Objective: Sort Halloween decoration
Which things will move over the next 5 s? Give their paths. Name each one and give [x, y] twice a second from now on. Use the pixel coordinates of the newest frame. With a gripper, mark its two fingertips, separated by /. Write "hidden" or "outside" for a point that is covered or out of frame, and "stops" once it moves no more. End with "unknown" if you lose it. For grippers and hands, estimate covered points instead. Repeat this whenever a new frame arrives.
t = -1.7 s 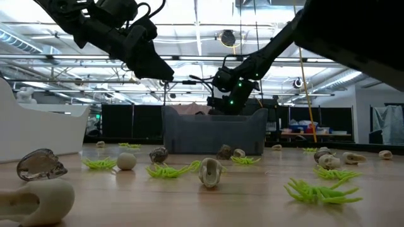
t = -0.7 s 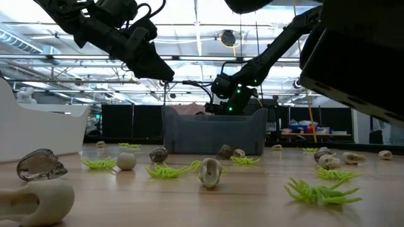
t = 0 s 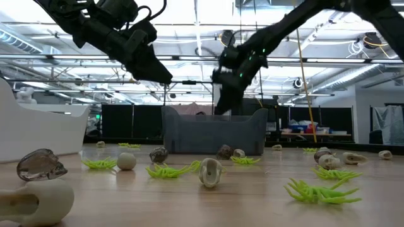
robot's left gripper: [170, 82]/[171, 77] [170, 82]/[171, 78] [170, 82]/[171, 77] [170, 82]/[171, 77] [170, 82]/[171, 77] [165, 88]/[168, 84] [140, 110]/[143, 110] [138, 113]/[139, 112] [133, 124]/[135, 125] [107, 129]/[111, 132] [98, 139]/[105, 142]
robot's right gripper: [216, 110]/[216, 111] [224, 75]/[223, 77] [203, 60]/[203, 61] [207, 66]/[205, 63] [207, 66]/[205, 62] [209, 68]/[208, 69] [214, 83]/[214, 84] [214, 85]/[216, 86] [211, 72]/[212, 75] [211, 64]/[210, 67] [210, 62]/[209, 64]

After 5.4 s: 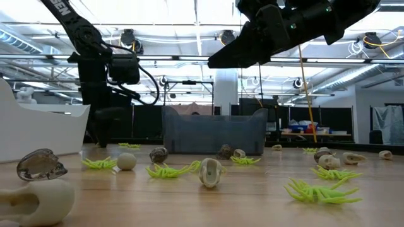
small beige skull: [100, 144] [100, 144] [107, 119] [114, 93] [115, 79] [111, 72] [86, 63] [37, 67] [15, 87] hidden hidden
robot's left gripper: [97, 145]/[103, 148] [98, 147]/[98, 148] [104, 135]/[104, 135] [114, 94]/[113, 94] [119, 76]/[118, 76] [120, 70]/[120, 70] [80, 69]/[80, 69] [35, 72]/[35, 72] [9, 89]/[8, 89] [52, 97]/[46, 94] [83, 91]/[79, 90]
robot's right gripper: [210, 61]/[209, 64] [210, 61]/[209, 64] [210, 61]/[210, 65] [210, 60]/[210, 65] [212, 64]/[212, 68] [212, 64]/[212, 68] [215, 70]/[214, 74] [216, 72]/[215, 76] [226, 81]/[223, 86] [263, 75]/[261, 78] [284, 104]/[288, 102]

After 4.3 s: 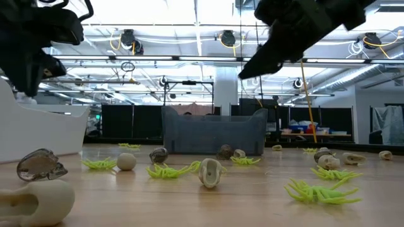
small beige skull: [324, 151] [324, 151] [324, 151] [324, 151] [324, 151] [324, 151] [324, 149] [295, 111] [288, 96] [274, 54] [260, 15]
robot's left gripper: [31, 95]/[26, 91] [70, 96]/[65, 94] [103, 80]/[101, 78] [114, 75]/[113, 74] [116, 80]/[115, 79] [117, 80]/[115, 79] [117, 80]/[115, 79] [117, 80]/[116, 78] [119, 77]/[118, 76] [126, 69]/[125, 67] [131, 61]/[131, 58]
robot's right gripper: [245, 68]/[241, 74] [274, 87]/[275, 86] [302, 129]/[308, 128] [323, 144]/[332, 141] [318, 146]/[329, 143] [324, 155]/[330, 153] [322, 150]/[323, 150] [287, 103]/[287, 103] [280, 89]/[280, 89] [266, 58]/[266, 58] [256, 5]/[256, 5]

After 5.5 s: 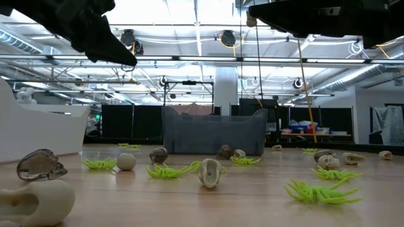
small beige skull: [251, 19] [251, 8] [250, 1] hidden [199, 0] [171, 2] [158, 2] [159, 1] [158, 3] [155, 10] [146, 22]
robot's left gripper: [136, 63]/[136, 60] [149, 50]/[148, 47] [151, 45]/[151, 42] [157, 33]/[156, 28] [172, 27]/[170, 21] [172, 31]/[169, 19] [173, 25]/[169, 10] [169, 13]/[168, 9] [169, 17]/[168, 14] [168, 23]/[166, 19] [167, 27]/[165, 23]
robot's right gripper: [249, 10]/[249, 10] [249, 0]/[249, 0] outside outside outside outside outside [156, 6]/[156, 6] [157, 12]/[157, 12] stops

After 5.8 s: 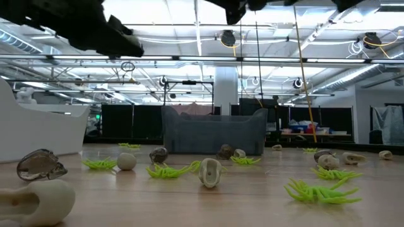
small beige skull: [131, 41] [112, 46] [110, 50] [56, 57] [34, 69] hidden hidden hidden hidden hidden hidden
smoky translucent skull: [323, 157] [323, 157] [323, 157] [323, 157] [323, 157] [323, 157] [323, 157] [323, 157] [323, 157] [322, 157] [310, 151]
robot's left gripper: [140, 53]/[137, 51] [120, 56]/[115, 59] [119, 61]/[115, 62] [61, 72]/[55, 70] [32, 90]/[26, 88] [55, 90]/[41, 86] [92, 69]/[85, 63] [120, 51]/[114, 44] [138, 39]/[133, 30] stops
robot's right gripper: outside outside outside outside [201, 20]/[201, 20] [240, 49]/[238, 52] [298, 98]/[294, 100] [329, 133]/[319, 132] [335, 164]/[319, 156] [331, 162]/[326, 159] [324, 159]/[320, 156]

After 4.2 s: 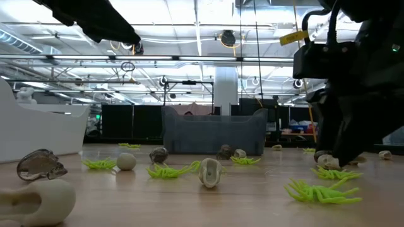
smoky translucent skull: [323, 157] [321, 157] [302, 147] [280, 133] [229, 76] [217, 57] [215, 53] [212, 49] [208, 48] [200, 67] [211, 93]
robot's left gripper: [139, 41]/[133, 32] [139, 41]/[134, 33] [139, 41]/[134, 33] [139, 41]/[134, 33] [140, 39]/[135, 30] [140, 39]/[135, 30] [140, 39]/[135, 31] [140, 39]/[135, 30] [142, 35]/[137, 25] [143, 32]/[139, 22] [143, 32]/[139, 22]
robot's right gripper: [336, 164]/[322, 158] [330, 161]/[325, 159] [322, 158]/[318, 155] [285, 134]/[281, 132] [232, 81]/[230, 79] [219, 65]/[218, 61] [218, 64]/[217, 61] [215, 58]/[216, 59] [211, 47]/[213, 51] [204, 84]/[207, 84] [216, 104]/[218, 104]

